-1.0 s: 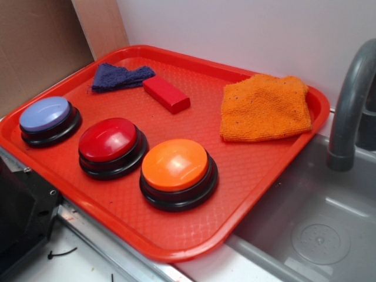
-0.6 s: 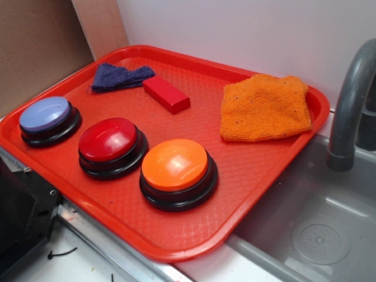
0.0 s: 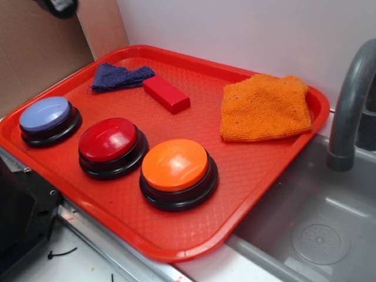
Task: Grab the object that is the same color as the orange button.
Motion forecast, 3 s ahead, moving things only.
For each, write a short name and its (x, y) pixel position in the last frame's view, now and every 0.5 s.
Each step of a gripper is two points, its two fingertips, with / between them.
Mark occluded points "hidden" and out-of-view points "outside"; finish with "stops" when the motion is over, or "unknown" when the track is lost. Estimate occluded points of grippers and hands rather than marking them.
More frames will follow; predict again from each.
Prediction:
orange cloth: (266, 109) (266, 109) (266, 109) (271, 111) (274, 109) (255, 105) (209, 70)
robot's right gripper: outside/(77, 12) (141, 32)/(171, 44) (214, 75)/(245, 88) (252, 106)/(281, 122) (263, 111)/(284, 123) (255, 114)/(267, 121) (198, 61)/(209, 65)

